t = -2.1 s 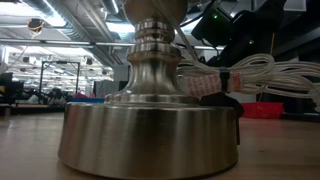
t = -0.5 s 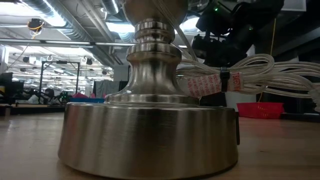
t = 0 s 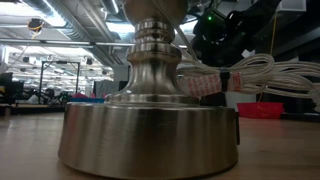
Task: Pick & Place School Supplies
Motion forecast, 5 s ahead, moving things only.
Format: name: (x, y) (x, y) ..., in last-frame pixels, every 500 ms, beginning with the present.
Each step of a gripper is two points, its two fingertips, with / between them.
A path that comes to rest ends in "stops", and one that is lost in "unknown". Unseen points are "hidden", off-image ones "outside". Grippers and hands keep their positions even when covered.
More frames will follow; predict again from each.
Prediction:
robot's right gripper: (193, 96)/(188, 96) (190, 99)/(185, 99) (190, 107)/(185, 107) (188, 110)/(183, 109) (187, 116)/(184, 115) (186, 114)/(185, 114) (185, 63)/(185, 63) outside outside outside outside

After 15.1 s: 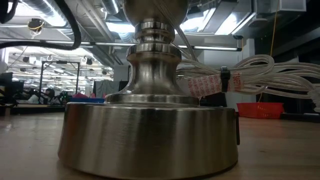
yellow highlighter: hidden hidden hidden hidden (8, 91) (29, 82) (51, 73) (50, 57) (30, 39) hidden hidden
robot's left gripper: outside outside outside outside outside (31, 97)/(31, 100) (59, 77)/(60, 79) (56, 61)/(56, 60) (14, 34)/(12, 28) outside outside

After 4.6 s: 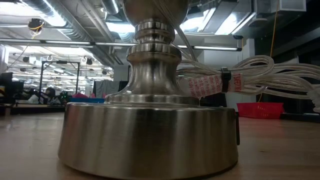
robot's left gripper: outside outside outside (10, 24)/(9, 15) (87, 17)/(92, 10) (99, 29)/(103, 23) (101, 20)/(106, 13) (105, 19)/(110, 12) stops
robot's right gripper: outside outside outside outside outside outside/(237, 5) (209, 47)/(219, 61) (189, 78)/(200, 91) (168, 93)/(178, 105) (170, 98)/(181, 109) (171, 99)/(182, 110)

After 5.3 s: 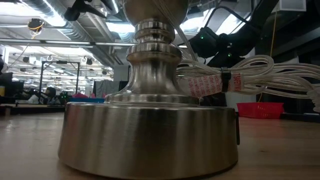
robot's left gripper: (106, 17)/(111, 10) (108, 15)/(113, 7) (108, 14)/(113, 6) (108, 14)/(113, 5) (109, 13)/(113, 5) (109, 12)/(113, 4) (109, 12)/(113, 4) (109, 12)/(113, 4) (109, 12)/(113, 3) stops
robot's right gripper: (170, 98)/(181, 109) (169, 103)/(181, 114) (162, 92)/(173, 104) (166, 100)/(178, 111) (167, 102)/(178, 112) (170, 106)/(182, 115) (163, 97)/(174, 108) (163, 98)/(174, 108) (162, 104)/(174, 114) (168, 111)/(181, 120) (167, 109)/(179, 118)

